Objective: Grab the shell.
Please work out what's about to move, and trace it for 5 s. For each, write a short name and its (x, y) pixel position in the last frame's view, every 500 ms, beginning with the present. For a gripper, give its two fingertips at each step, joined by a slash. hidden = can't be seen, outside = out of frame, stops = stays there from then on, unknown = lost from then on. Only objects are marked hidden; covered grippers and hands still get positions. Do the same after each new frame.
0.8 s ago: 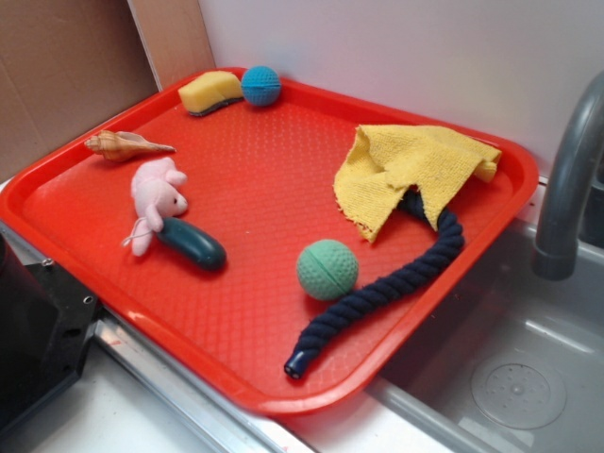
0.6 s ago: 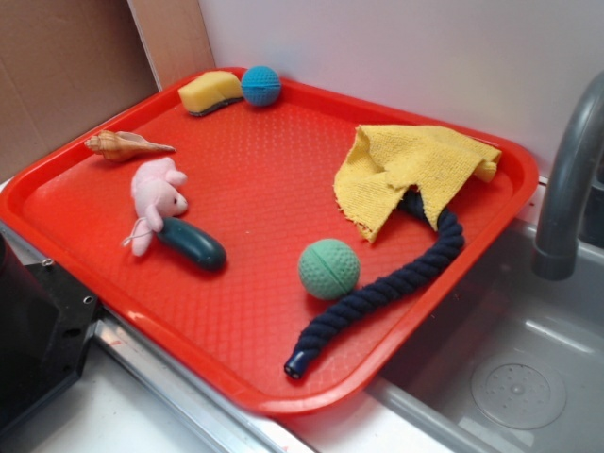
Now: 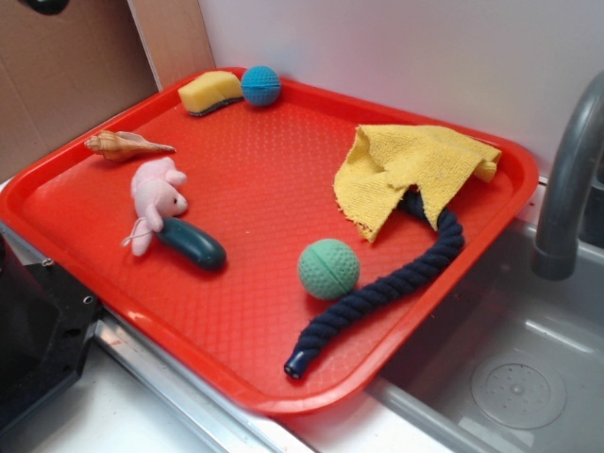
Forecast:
brown spiral seashell: (125, 145) (125, 145) (125, 145) (131, 143) (138, 142) stops
black robot gripper: (50, 10)/(54, 0) (72, 85)/(75, 66) (76, 153)/(83, 121) (65, 195)/(77, 155) (20, 193)/(37, 151) (108, 154)/(114, 120) (154, 138)/(154, 108) (136, 157)/(136, 123) (105, 177)/(105, 137) (85, 188)/(86, 145) (77, 193)/(79, 149)

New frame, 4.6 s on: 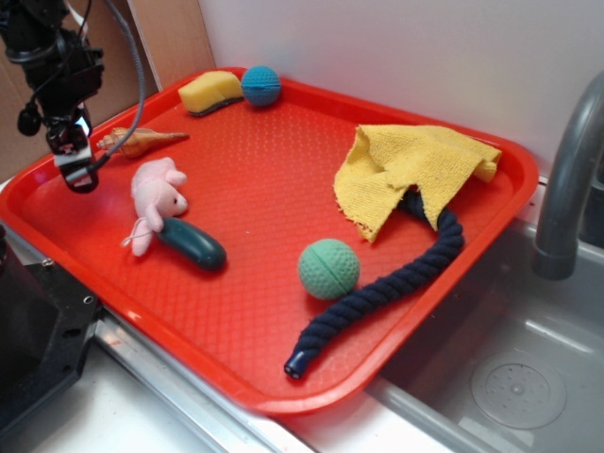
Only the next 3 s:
black robot gripper: (83, 189)/(85, 145) (76, 195)/(77, 150) (69, 201)/(69, 154) (77, 198)/(78, 152) (95, 191)/(97, 147) (114, 184)/(117, 141) (125, 179)/(128, 138)

